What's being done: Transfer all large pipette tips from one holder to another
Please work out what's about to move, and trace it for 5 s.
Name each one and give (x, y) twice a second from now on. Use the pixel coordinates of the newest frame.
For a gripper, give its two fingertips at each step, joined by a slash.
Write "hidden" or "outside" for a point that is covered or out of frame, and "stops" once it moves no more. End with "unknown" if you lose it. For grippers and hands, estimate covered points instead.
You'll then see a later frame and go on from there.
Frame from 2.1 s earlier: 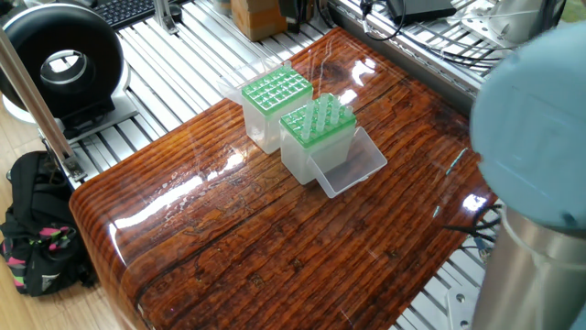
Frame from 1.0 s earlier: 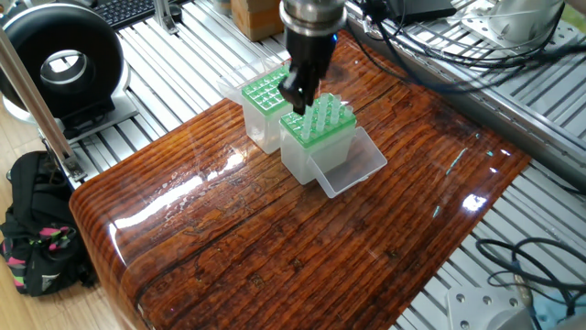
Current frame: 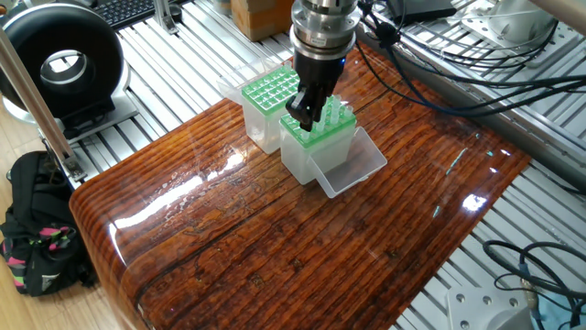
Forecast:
gripper: (299, 129)/(308, 119) (298, 131)/(307, 122) (299, 133)/(308, 124) (300, 135)/(309, 126) (302, 136)/(310, 127) (305, 137)/(313, 128) (307, 139)/(315, 130) (302, 138)/(312, 129) (300, 140)/(309, 131) stops

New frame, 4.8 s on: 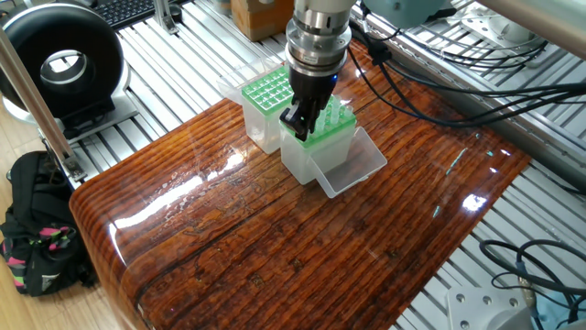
large translucent pipette tip: (305, 144) (305, 144) (305, 144) (305, 144) (305, 144) (305, 144) (305, 144) (305, 144) (310, 133) (311, 123) (311, 116)
gripper: (299, 139)/(307, 131) (300, 137)/(306, 131) (304, 135)/(307, 132) (305, 132)/(308, 129) (305, 130)/(308, 127) (306, 124)/(309, 121) (308, 118)/(311, 115) (311, 113)/(314, 110) (312, 107)/(315, 104) (312, 100)/(315, 97) (310, 92)/(314, 89)

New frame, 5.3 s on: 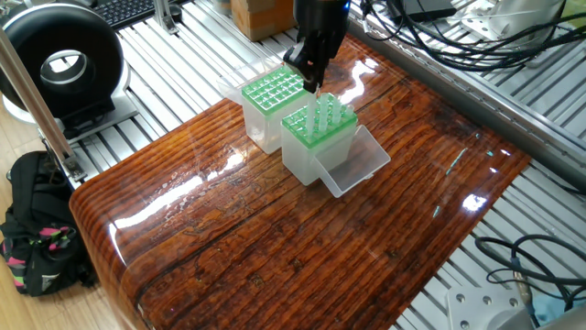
large translucent pipette tip: (310, 113) (312, 108) (314, 105) (316, 99) (321, 76) (320, 73) (318, 69) (304, 51) (288, 42) stops
gripper: (311, 88)/(314, 85) (314, 82)/(317, 80) (319, 73)/(322, 71) (324, 64)/(327, 61) (321, 47)/(324, 44) (314, 31)/(315, 30) (318, 26)/(318, 26) (312, 22)/(313, 22) (293, 18)/(293, 18) (295, 20)/(295, 20) (288, 8)/(289, 8)

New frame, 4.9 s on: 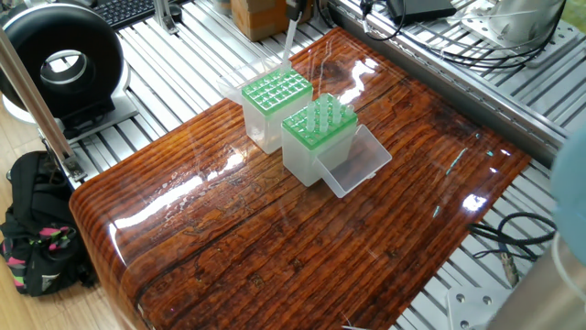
large translucent pipette tip: (288, 42) (285, 35) (280, 29) (272, 26) (277, 30) (278, 31) (278, 31) (278, 33) (277, 40) stops
gripper: (292, 18)/(292, 18) (296, 20)/(296, 20) (287, 7)/(287, 7) outside (273, 0)/outside (276, 7)/(276, 6) (271, 11)/(271, 10) (271, 12)/(272, 11) stops

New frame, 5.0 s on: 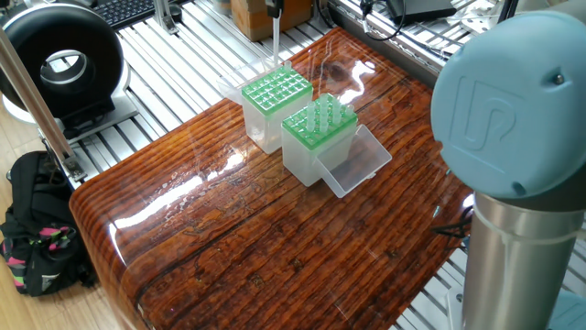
large translucent pipette tip: (277, 42) (277, 42) (275, 43) (276, 44) (276, 44) (276, 44) (278, 94) stops
gripper: (273, 17)/(274, 16) (272, 17)/(273, 16) (271, 18)/(273, 17) (271, 20)/(274, 16) (271, 22)/(276, 16) (271, 24)/(277, 17) (271, 24)/(277, 17) (273, 27)/(279, 19) (283, 53)/(289, 46) (297, 86)/(304, 78) (297, 99)/(303, 90)

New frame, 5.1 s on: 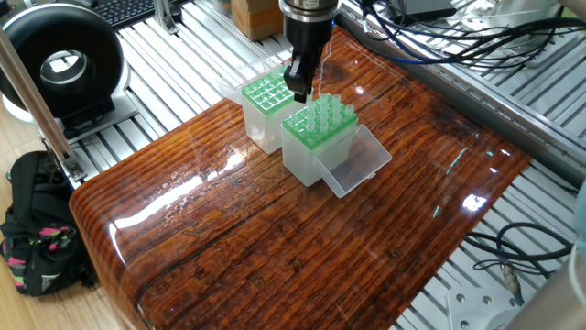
gripper: (298, 102)/(304, 93) (302, 99)/(308, 90) (304, 101)/(310, 92) (303, 106)/(311, 97) (303, 109)/(311, 101) (303, 112)/(311, 103) (305, 113)/(313, 104) (306, 113)/(313, 105) (306, 111)/(312, 106) (308, 109)/(311, 106) (309, 106)/(311, 104)

